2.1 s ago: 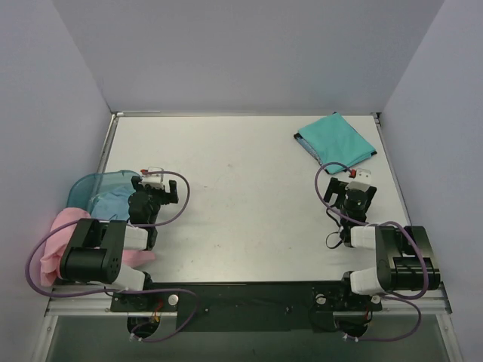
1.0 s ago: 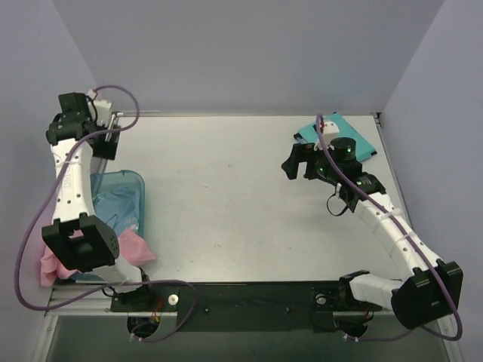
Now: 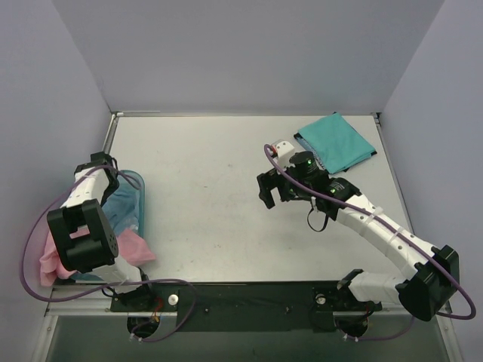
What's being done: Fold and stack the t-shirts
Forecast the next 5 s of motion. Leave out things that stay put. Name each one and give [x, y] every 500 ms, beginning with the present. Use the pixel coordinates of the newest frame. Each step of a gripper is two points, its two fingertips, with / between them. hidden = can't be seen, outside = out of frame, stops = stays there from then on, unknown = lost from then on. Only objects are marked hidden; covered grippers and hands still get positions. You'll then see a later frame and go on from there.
pink t-shirt: [88, 246] [88, 246] [88, 246] [88, 244] [134, 194] [225, 164] [261, 204] [263, 203] [274, 197] [278, 191] [275, 190]
robot's left gripper: [67, 225]/[67, 225] [62, 219]/[62, 219] [63, 222]/[83, 235] [66, 222]/[66, 222] [137, 86]/[137, 86] [247, 157]/[247, 157] [268, 214]/[266, 225] [220, 163]/[227, 168] [231, 149]/[233, 157] [226, 165]/[224, 172] [218, 162]/[216, 168]
robot's right gripper: [259, 196]/[283, 180] [264, 198]/[287, 180] [265, 199]/[289, 181] [271, 201]/[295, 183] [265, 178]/[291, 163] [312, 167]/[342, 168] [303, 208]/[328, 213] [300, 239]/[320, 244] [322, 222]/[324, 223] [330, 197]/[333, 197] [327, 196]/[330, 197]

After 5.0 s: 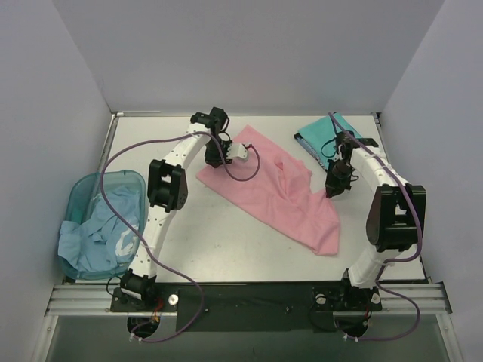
pink t-shirt: [275, 190] [265, 194] [251, 214] [250, 215] [248, 215] [248, 216] [248, 216] [246, 216] [246, 214] [247, 203] [248, 185]
robot's left gripper: [218, 162]/[216, 168] [202, 188]/[202, 188] [190, 204]/[193, 215] [184, 220]/[188, 230] [186, 215]/[190, 225] [185, 224]/[188, 232] [184, 226]/[187, 235] [182, 228]/[185, 236] [183, 231]/[183, 231] [183, 144]/[183, 144] [114, 104]/[114, 104]
robot's right gripper: [327, 196]/[330, 197] [319, 187]/[321, 187] [319, 206]/[322, 206] [320, 210]/[322, 209] [319, 211]/[321, 211] [319, 210]/[322, 210] [319, 210]/[322, 210] [319, 213]/[321, 212] [320, 210]/[323, 210] [345, 145]/[348, 145] [396, 143]/[399, 143]

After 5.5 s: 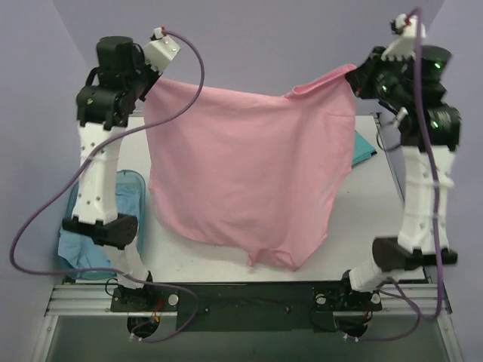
pink t-shirt: [249, 167] [240, 104] [237, 109] [238, 193] [236, 222] [235, 217] [235, 216] [235, 216] [238, 214] [245, 213] [252, 213]
robot's left gripper: [140, 76]/[140, 76] [126, 21]/[126, 21] [135, 103]/[135, 103] [148, 225]/[148, 225] [151, 223]/[151, 223] [146, 225]/[146, 225] [147, 217]/[147, 217] [147, 197]/[157, 209] [165, 233]/[168, 246] [171, 217]/[177, 230] [169, 189]/[181, 198]
robot's right gripper: [348, 74]/[350, 74] [341, 17]/[344, 17] [322, 127]/[324, 126] [298, 258]/[300, 257] [301, 241]/[303, 241] [295, 218]/[297, 217] [296, 214]/[298, 213] [298, 207]/[320, 207] [309, 255]/[326, 262] [323, 252]/[325, 254] [339, 239]/[350, 258]

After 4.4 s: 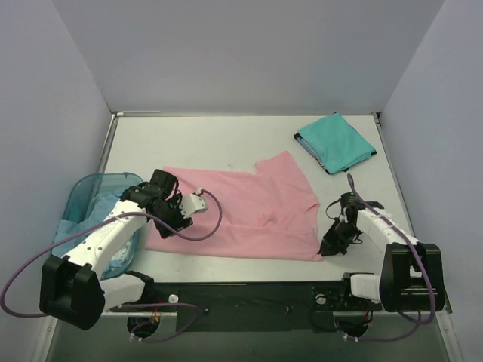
pink t-shirt: [241, 213] [251, 213] [256, 213] [257, 213] [257, 213] [257, 211] [257, 219] [257, 229] [258, 231] stops
robot's left gripper: [170, 221]/[175, 234] [170, 192]/[182, 201] [165, 171]/[177, 177] [172, 166]/[182, 172] [174, 161]/[184, 171] [181, 174]/[187, 183] [183, 190]/[183, 190] [180, 203]/[180, 203] [181, 213]/[181, 213] [178, 221]/[179, 224] [186, 204]/[187, 205]
robot's right gripper: [319, 254]/[321, 255] [338, 242]/[347, 260] [328, 158]/[348, 164] [292, 157]/[306, 155] [297, 161]/[299, 161] [299, 152]/[301, 152] [303, 161]/[305, 161] [313, 209]/[316, 209] [319, 215]/[321, 216] [317, 223]/[324, 225] [319, 206]/[323, 207]

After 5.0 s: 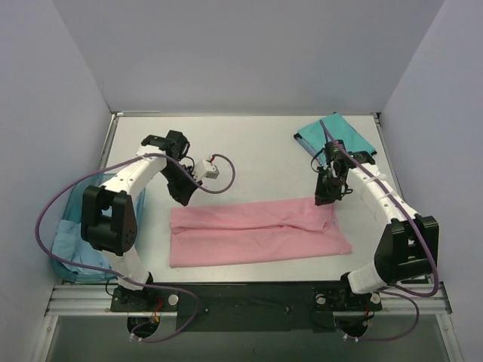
pink t-shirt: [258, 232] [258, 234] [258, 232] [258, 229] [248, 219] [241, 214] [238, 208] [236, 201] [236, 201] [237, 200] [244, 199]
robot's left gripper: [187, 205]/[187, 205] [181, 232]/[181, 232] [185, 208]/[188, 214] [175, 213]/[177, 216] [174, 242]/[176, 246] [180, 226]/[182, 230] [185, 242]/[187, 247] [198, 233]/[200, 241] [196, 242]/[189, 262] [196, 249]/[188, 269] [206, 256]/[196, 277]
robot's right gripper: [316, 204]/[319, 204] [314, 233]/[316, 234] [322, 216]/[324, 217] [318, 214]/[320, 215] [282, 163]/[284, 164] [307, 172]/[309, 173] [283, 162]/[284, 163] [272, 138]/[276, 143] [266, 213]/[288, 220] [245, 257]/[254, 261] [271, 253]/[274, 254]

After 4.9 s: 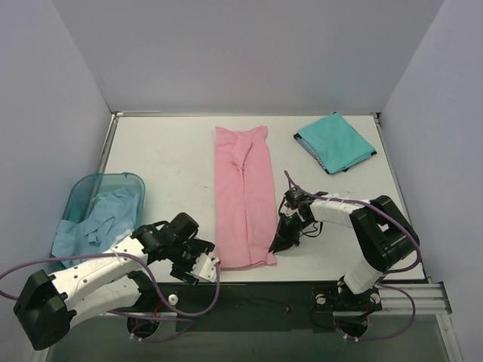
pink t-shirt: [244, 198] [246, 200] [247, 201] [246, 198] [248, 189] [251, 185] [252, 184] [252, 184] [252, 182] [253, 176] [252, 173]
robot's left gripper: [204, 256]/[194, 276] [225, 258]/[212, 278] [220, 263]/[217, 267] [219, 264]/[219, 264] [216, 223]/[216, 223] [225, 198]/[227, 205] [230, 222]/[235, 229] [229, 220]/[235, 228] [234, 224]/[234, 224] [235, 194]/[235, 194] [229, 187]/[229, 187]
robot's right gripper: [269, 251]/[271, 253] [276, 264]/[286, 268] [276, 267]/[278, 268] [278, 269]/[280, 269] [271, 215]/[273, 216] [272, 195]/[274, 196] [277, 206]/[278, 207] [278, 209]/[280, 210] [280, 207]/[282, 208] [281, 184]/[282, 185] [275, 179]/[277, 180]

